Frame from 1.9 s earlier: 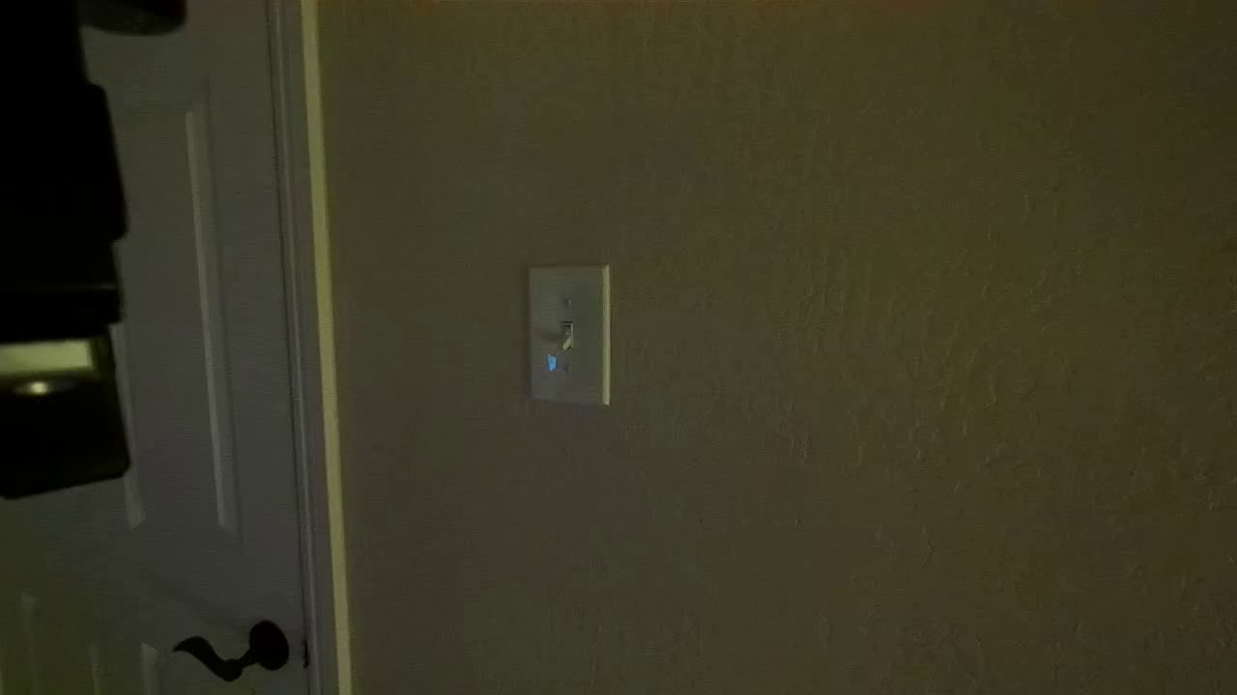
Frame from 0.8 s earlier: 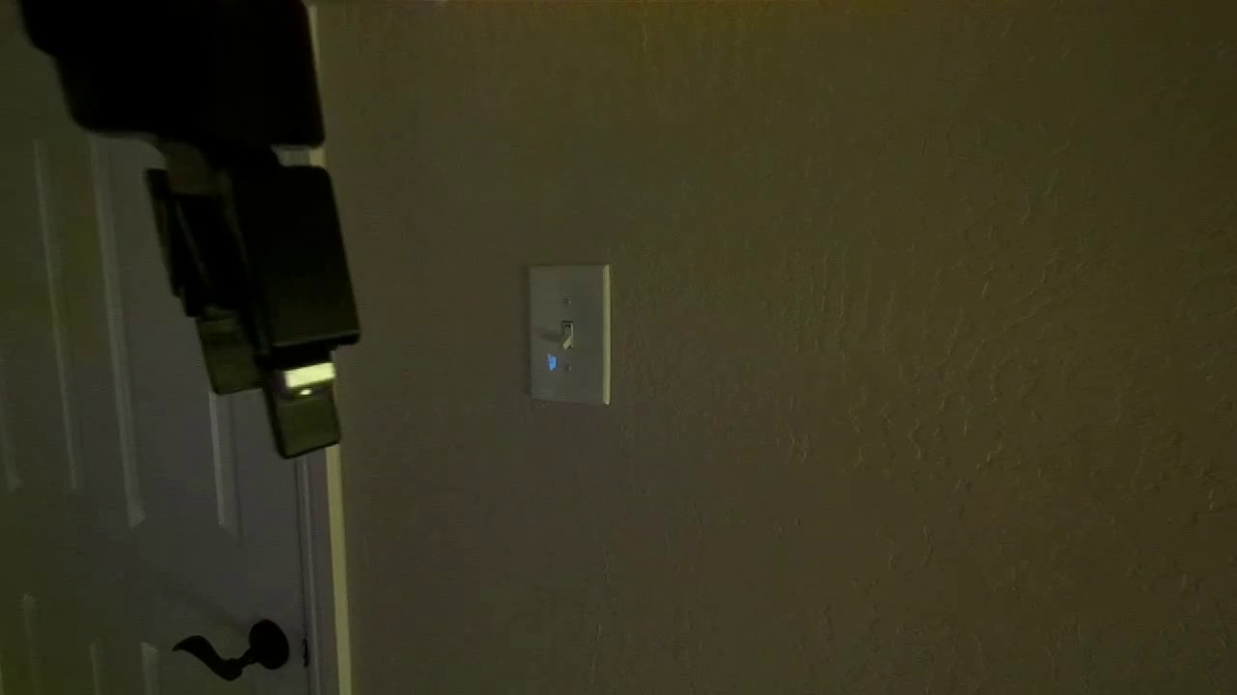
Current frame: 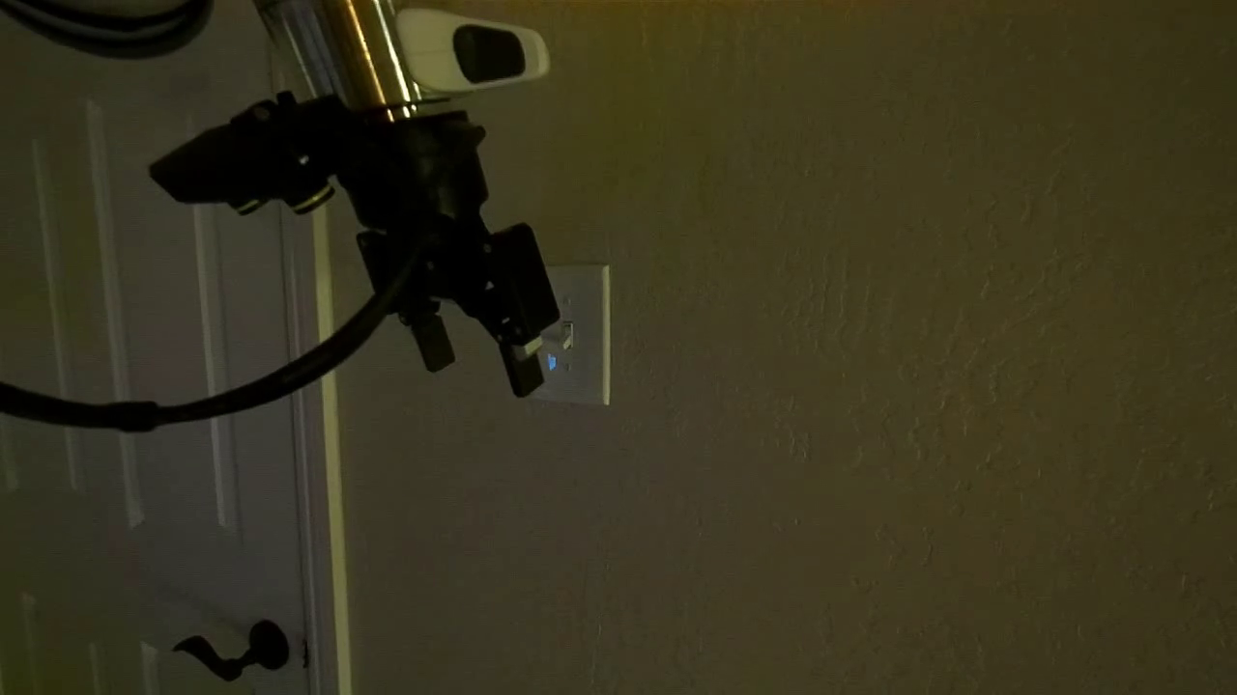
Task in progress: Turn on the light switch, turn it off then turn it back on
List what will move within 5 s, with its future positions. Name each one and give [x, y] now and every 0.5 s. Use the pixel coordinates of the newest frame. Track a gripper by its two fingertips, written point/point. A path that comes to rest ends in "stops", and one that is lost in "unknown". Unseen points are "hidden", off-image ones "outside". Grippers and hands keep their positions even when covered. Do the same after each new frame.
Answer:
gripper: [528, 390]/[446, 370] [539, 376]/[459, 356] [563, 379]/[512, 368] [580, 385]/[570, 383] [585, 382]/[580, 381] [584, 382]/[578, 381] [574, 381]/[569, 380] [569, 381]/[564, 380] [569, 366]/[564, 365] [567, 358]/[562, 357] [518, 432]/[513, 430]

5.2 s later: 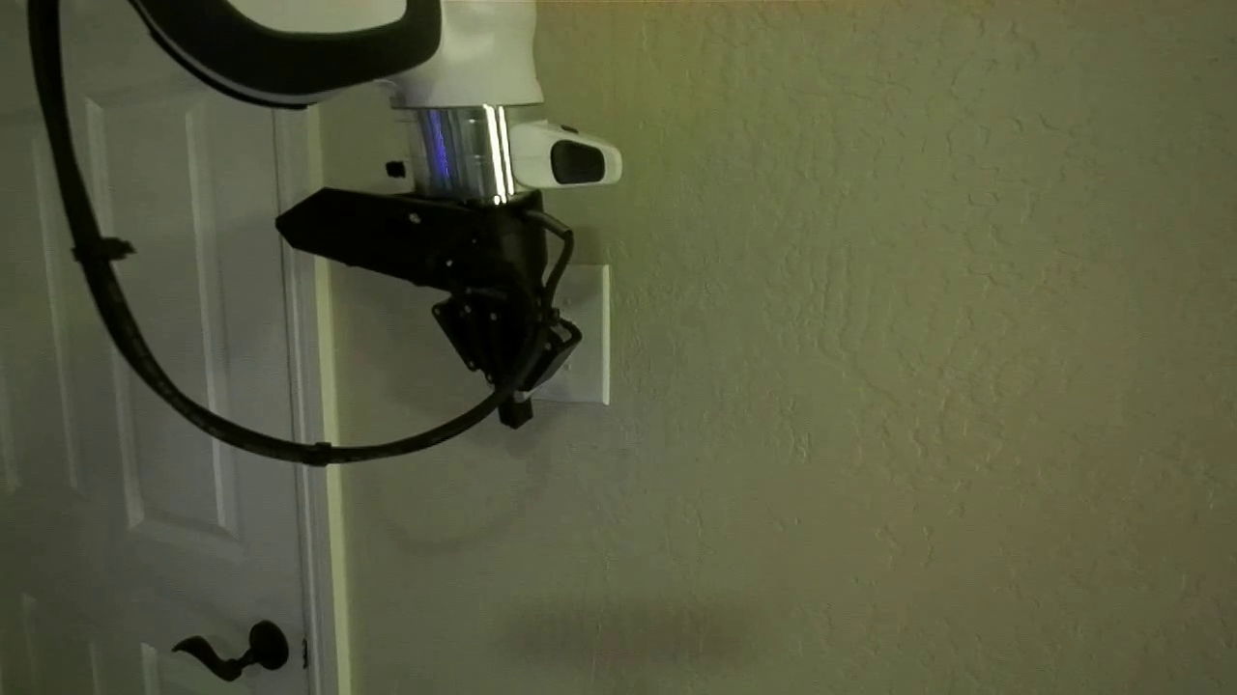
gripper: [520, 426]/[515, 424] [532, 332]/[527, 331] [550, 303]/[545, 302] [567, 322]/[563, 321] [572, 327]/[567, 326] [575, 352]/[570, 351] [562, 349]/[556, 348] [536, 395]/[531, 394] [544, 393]/[540, 391] [568, 386]/[564, 384] [570, 384]/[566, 382]

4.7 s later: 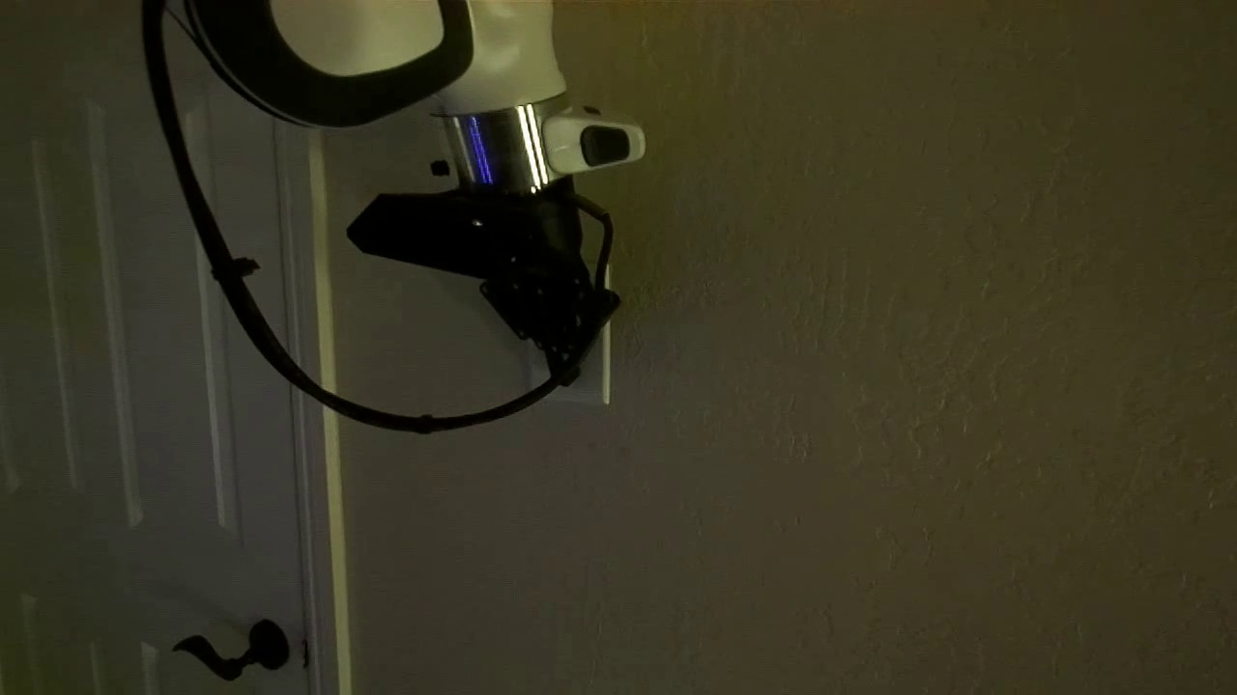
gripper: [570, 384]/[566, 383] [571, 383]/[566, 382] [580, 339]/[575, 338] [548, 360]/[544, 359] [488, 440]/[483, 437] [510, 393]/[505, 391] [535, 387]/[530, 386] [562, 377]/[557, 375] [561, 373]/[556, 372] [561, 349]/[556, 348] [561, 347]/[556, 346]

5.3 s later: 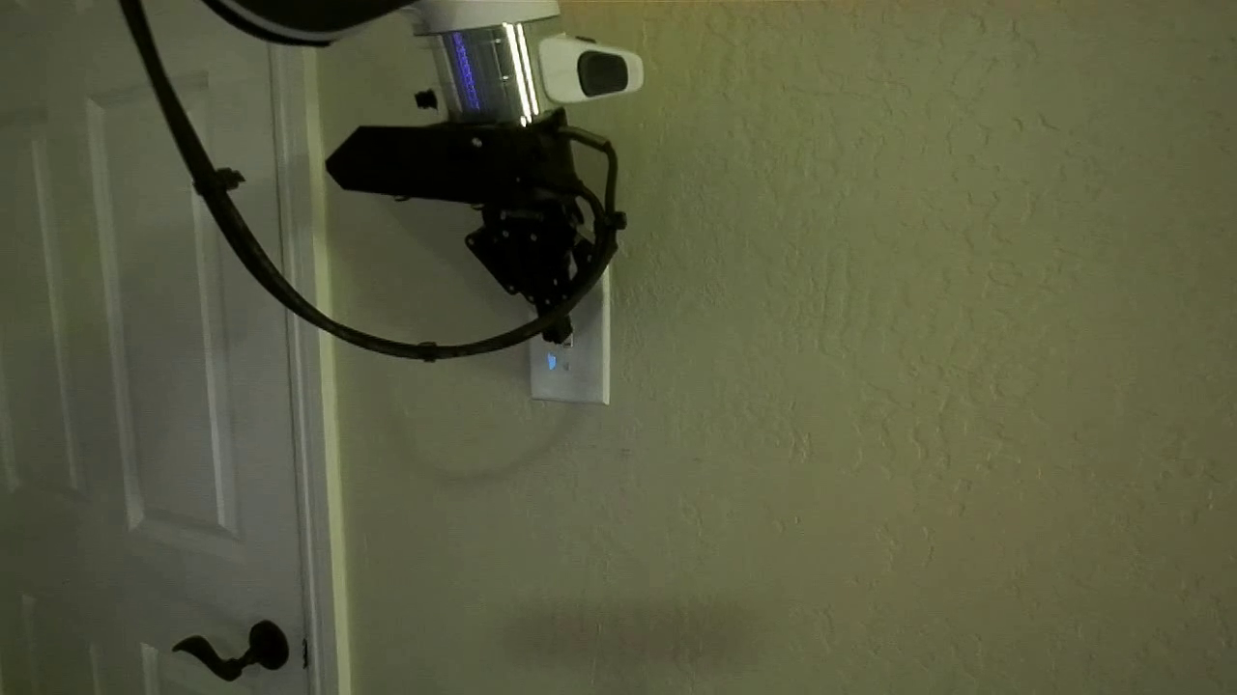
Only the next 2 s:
gripper: [563, 342]/[558, 340] [512, 382]/[507, 380] [470, 441]/[462, 438] [448, 441]/[395, 420] [410, 419]/[323, 372]

